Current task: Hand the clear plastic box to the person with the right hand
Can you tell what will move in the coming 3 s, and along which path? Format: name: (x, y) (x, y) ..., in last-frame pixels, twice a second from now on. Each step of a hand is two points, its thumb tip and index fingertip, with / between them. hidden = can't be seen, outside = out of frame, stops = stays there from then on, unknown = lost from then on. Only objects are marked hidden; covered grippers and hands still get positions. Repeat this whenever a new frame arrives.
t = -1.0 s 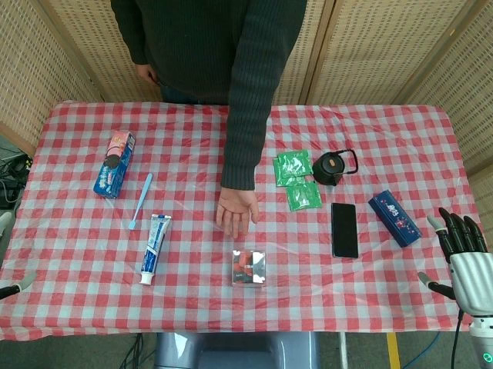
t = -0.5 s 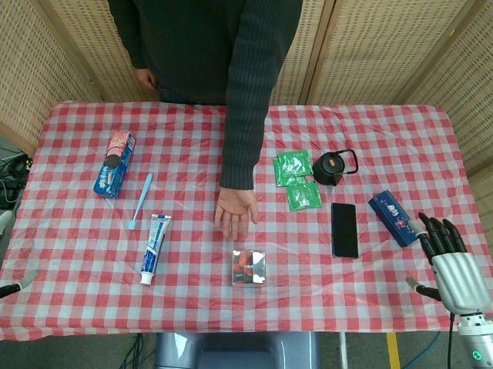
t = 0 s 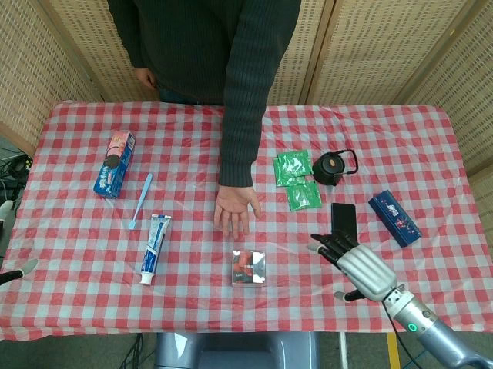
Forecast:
clear plastic box: (249, 268) (249, 268) (241, 269) (231, 258) (226, 225) (229, 206) (232, 205)
left robot hand: (37, 261)/(11, 202) (35, 254)/(9, 197) (31, 253)/(3, 219) (30, 253)/(1, 228) stops
right robot hand: (336, 294)/(308, 246) (293, 298)/(262, 254) (265, 293)/(235, 252) (244, 281)/(219, 239) (235, 250)/(216, 204) (239, 233)/(218, 179) (278, 220)/(257, 159)

